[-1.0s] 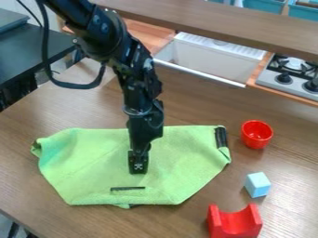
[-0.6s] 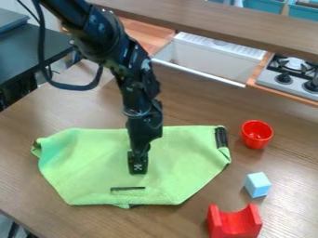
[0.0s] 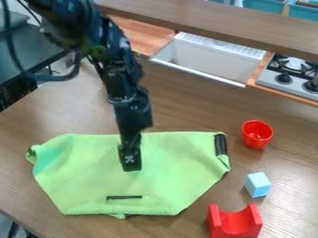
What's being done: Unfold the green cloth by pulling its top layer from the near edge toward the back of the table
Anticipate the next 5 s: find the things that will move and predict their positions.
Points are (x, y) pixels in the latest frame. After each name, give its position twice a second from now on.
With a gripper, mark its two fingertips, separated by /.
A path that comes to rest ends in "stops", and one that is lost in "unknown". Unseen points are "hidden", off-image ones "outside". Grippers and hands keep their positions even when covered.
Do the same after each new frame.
green cloth: (128, 170) (128, 170) (128, 170) (128, 170) (128, 171) (128, 171) (129, 170) (129, 169) (131, 167) (131, 155) (128, 149)
black robot gripper: (131, 171)/(134, 163) (116, 185)/(126, 164) (108, 212)/(123, 181) (115, 223)/(131, 191) (119, 226)/(131, 204) (118, 213)/(126, 202) (117, 198)/(123, 190) (118, 178)/(122, 172) (130, 138)/(133, 132) (130, 112)/(132, 107) (128, 100)/(130, 95)

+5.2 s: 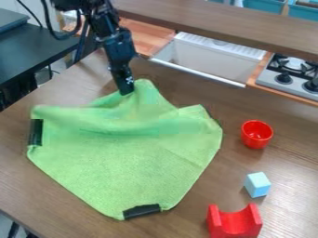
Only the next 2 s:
green cloth: (127, 147) (127, 145) (127, 143) (127, 138) (126, 133)
black robot gripper: (127, 94)/(129, 90) (127, 90)/(129, 85) (126, 85)/(128, 81) (125, 81)/(127, 77) (125, 77)/(128, 72)

